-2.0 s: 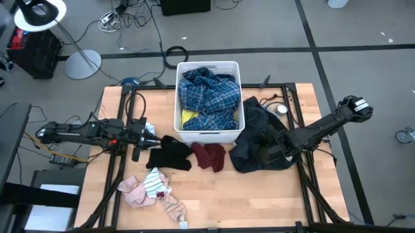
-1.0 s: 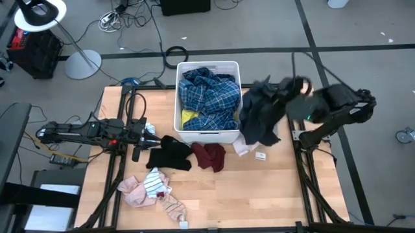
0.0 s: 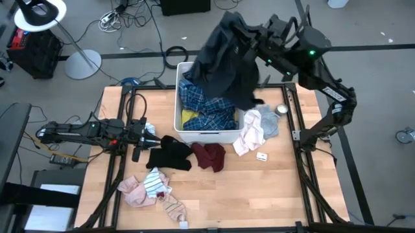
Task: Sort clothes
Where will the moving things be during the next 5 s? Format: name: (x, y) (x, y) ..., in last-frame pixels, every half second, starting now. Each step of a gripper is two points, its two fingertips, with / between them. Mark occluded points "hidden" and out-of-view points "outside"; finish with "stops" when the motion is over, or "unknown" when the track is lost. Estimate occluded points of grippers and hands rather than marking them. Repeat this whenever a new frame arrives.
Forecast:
dark navy garment: (226, 65) (215, 88) (209, 102) stops
robot's left gripper: (161, 140)/(160, 144) (161, 140)/(160, 144) (161, 140)/(160, 144) (161, 139)/(161, 144) (162, 136)/(161, 140) (164, 135)/(164, 139) (163, 129)/(164, 132) (158, 121)/(160, 124) (151, 122)/(154, 123) (146, 124)/(149, 125) (146, 125)/(149, 126)
robot's right gripper: (232, 23)/(232, 23) (213, 54)/(213, 54) (206, 96)/(206, 96) (203, 109)/(204, 108) (204, 99)/(207, 96) (217, 104)/(220, 99) (236, 119)/(240, 113) (253, 136)/(258, 132) (259, 139)/(264, 136) stops

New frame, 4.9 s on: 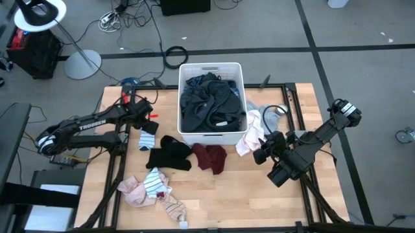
white striped sock: (148, 136) (148, 136) (150, 136) (156, 122) (172, 101) (189, 96) (194, 103) (198, 109) stops
robot's left gripper: (145, 125)/(148, 126) (147, 129)/(150, 130) (152, 129)/(152, 129) (157, 118)/(157, 118) (167, 91)/(167, 91) (195, 92)/(195, 92) (201, 100)/(201, 101) (198, 98)/(199, 102) (178, 119)/(180, 124) (156, 154)/(157, 157) (140, 180)/(142, 183)
robot's right gripper: (259, 139)/(264, 136) (259, 139)/(264, 136) (259, 139)/(264, 136) (259, 139)/(264, 136) (262, 144)/(266, 141) (259, 162)/(262, 158) stops

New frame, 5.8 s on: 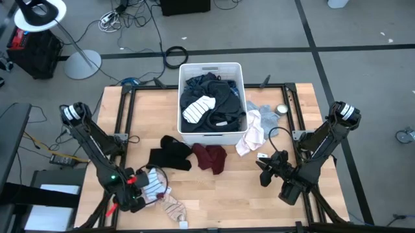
white striped sock: (154, 183) (150, 179) (159, 162) (170, 158) (178, 167) (182, 169) stops
dusty pink garment: (142, 191) (141, 187) (149, 172) (159, 160) (168, 154) (189, 136) (209, 108) (213, 111) (216, 117) stops
robot's left gripper: (141, 193)/(141, 194) (135, 186)/(135, 186) (145, 157)/(145, 157) (154, 158)/(154, 158) (159, 143)/(159, 143) (180, 120)/(180, 120) (200, 90)/(200, 90) (213, 97)/(213, 97) (222, 113)/(222, 113) (215, 100)/(217, 103) (186, 110)/(187, 114)

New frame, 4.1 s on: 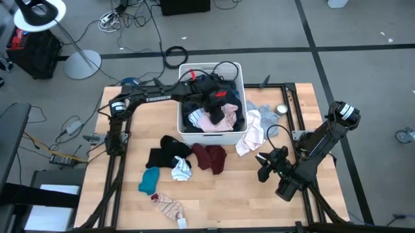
white striped sock: (182, 169) (182, 169) (182, 169) (182, 169) (182, 169) (182, 170) (175, 169) (169, 167) stops
black garment: (171, 155) (171, 155) (171, 155) (171, 155) (171, 154) (171, 154) (170, 146) (170, 130) (177, 116) (192, 113) (207, 110)
robot's left gripper: (222, 112)/(222, 113) (211, 98)/(212, 102) (180, 117)/(181, 121) (168, 142)/(169, 146) (168, 151)/(170, 154) (169, 156)/(170, 156) (170, 143)/(170, 143) (168, 117)/(168, 117) (182, 90)/(182, 90) (208, 86)/(208, 86) (219, 109)/(219, 109)

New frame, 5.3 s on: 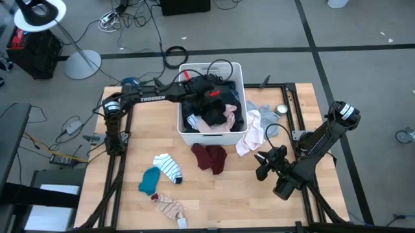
black garment: (216, 108) (210, 110) (208, 111) (208, 111) (208, 111) (208, 111) (208, 111) (208, 111) (208, 111) (211, 107) (210, 108)
robot's left gripper: (217, 110)/(217, 111) (210, 99)/(211, 102) (187, 110)/(188, 113) (168, 142)/(168, 144) (166, 155)/(167, 157) (165, 160)/(165, 160) (166, 147)/(166, 147) (174, 108)/(174, 108) (204, 102)/(204, 102) (211, 113)/(211, 113) (210, 104)/(210, 104)

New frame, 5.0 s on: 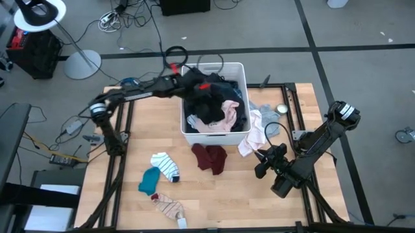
pale pinkish-white garment: (254, 135) (254, 135) (254, 135) (253, 135) (253, 134) (253, 134) (252, 124) (249, 106) (247, 89) (225, 82) (210, 84)
robot's left gripper: (210, 104)/(210, 104) (192, 111)/(192, 111) (176, 131)/(176, 131) (170, 142)/(170, 142) (166, 145)/(166, 145) (164, 150)/(164, 150) stops
robot's right gripper: (255, 153)/(258, 151) (255, 153)/(257, 151) (256, 150)/(259, 148) (275, 140)/(282, 138) (278, 127)/(288, 126) (257, 134)/(264, 132) (257, 142)/(258, 141) (269, 123)/(269, 123) (263, 87)/(263, 87) (222, 63)/(222, 63) (202, 85)/(203, 83)

